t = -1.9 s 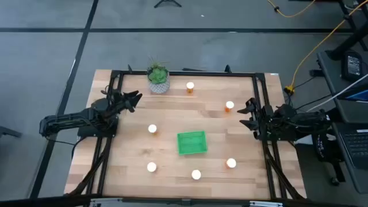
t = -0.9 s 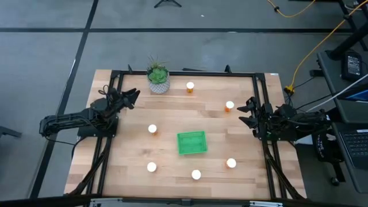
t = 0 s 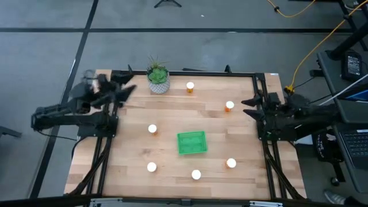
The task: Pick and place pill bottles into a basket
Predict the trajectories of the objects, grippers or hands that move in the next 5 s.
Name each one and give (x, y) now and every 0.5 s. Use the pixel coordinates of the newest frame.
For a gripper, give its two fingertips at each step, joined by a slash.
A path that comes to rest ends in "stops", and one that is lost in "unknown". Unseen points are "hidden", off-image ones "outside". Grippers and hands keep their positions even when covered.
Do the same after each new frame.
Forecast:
robot's left gripper: (137, 75)/(139, 85) (175, 89)/(178, 103) (159, 90)/(165, 103) (148, 84)/(153, 95) (145, 81)/(152, 92) (143, 80)/(149, 91) stops
robot's right gripper: (241, 110)/(240, 102) (239, 101)/(242, 93) (230, 109)/(235, 96) (223, 106)/(228, 94) (227, 109)/(232, 98) (228, 113)/(233, 102) (226, 112)/(231, 101) (226, 110)/(232, 99) (228, 110)/(233, 101) (228, 110)/(231, 102) (228, 110)/(231, 104)

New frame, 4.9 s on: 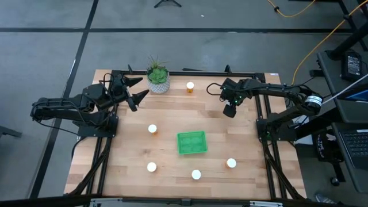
orange pill bottle with white cap: (228, 106) (228, 106) (223, 105) (217, 103) (208, 115) hidden hidden hidden hidden hidden hidden
green plastic basket: (192, 143) (192, 143) (192, 143) (192, 143) (192, 143) (192, 143) (192, 143) (192, 143) (194, 141) (196, 140) (198, 139)
robot's left gripper: (143, 78)/(149, 90) (143, 78)/(149, 90) (143, 78)/(149, 90) (143, 78)/(149, 90) (146, 80)/(152, 92) (150, 84)/(155, 97) stops
robot's right gripper: (228, 110)/(231, 104) (228, 110)/(231, 104) (227, 110)/(230, 103) (218, 106)/(220, 98) (209, 116)/(210, 107) (200, 136)/(201, 127) (198, 142)/(198, 133) (198, 142)/(198, 133) (201, 142)/(201, 134) (203, 140)/(203, 132) (206, 140)/(206, 132)

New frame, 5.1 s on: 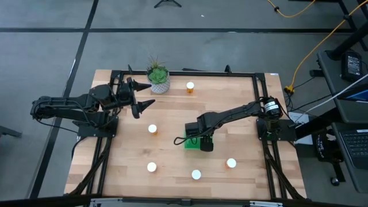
robot's left gripper: (152, 86)/(155, 100) (152, 86)/(155, 100) (152, 86)/(155, 100) (151, 84)/(154, 99) (145, 85)/(149, 101) (151, 108)/(153, 124) (154, 124)/(156, 138) (152, 122)/(155, 136) (152, 121)/(155, 134) (153, 123)/(155, 134) (154, 124)/(156, 133)
robot's right gripper: (206, 140)/(206, 132) (204, 138)/(205, 128) (206, 138)/(207, 127) (205, 130)/(207, 119) (223, 108)/(228, 97) (223, 109)/(227, 97) (222, 108)/(225, 96) stops

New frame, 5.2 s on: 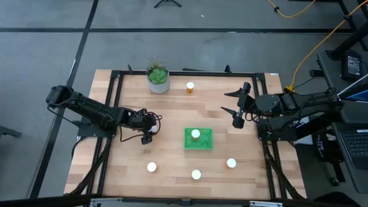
orange pill bottle with white cap: (153, 130) (154, 130) (159, 125) (173, 116) (193, 117) (201, 125) (204, 128) (205, 131) (204, 133) stops
robot's left gripper: (154, 124)/(156, 133) (154, 126)/(155, 134) (160, 122)/(161, 130) (172, 107)/(172, 116) (195, 112)/(193, 121) (204, 121)/(201, 130) (207, 124)/(204, 132) (208, 128)/(205, 136) stops
robot's right gripper: (221, 107)/(224, 95) (221, 107)/(224, 95) (221, 107)/(224, 95) (221, 108)/(224, 95) (221, 107)/(224, 94) (227, 107)/(231, 95) (233, 106)/(237, 94) stops

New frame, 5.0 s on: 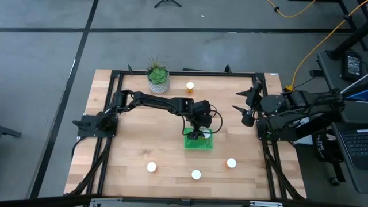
robot's left gripper: (208, 128)/(204, 136) (207, 97)/(205, 108) (182, 91)/(182, 103) (169, 102)/(169, 113) (171, 101)/(170, 112) (171, 98)/(170, 110) stops
robot's right gripper: (232, 106)/(236, 94) (228, 119)/(229, 107) (231, 146)/(231, 134) (229, 157)/(231, 146) (229, 167)/(235, 153) (228, 169)/(235, 157) (228, 168)/(235, 157) (229, 168)/(234, 160) (229, 167)/(233, 161) (228, 165)/(232, 159) (225, 155)/(228, 148)

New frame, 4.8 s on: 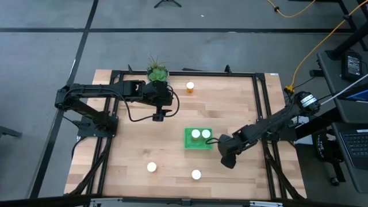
robot's right gripper: (227, 159)/(231, 152) (224, 149)/(227, 142) (212, 142)/(214, 134) (207, 148)/(208, 140) (207, 148)/(208, 140) (208, 148)/(209, 140) (210, 149)/(211, 142) stops

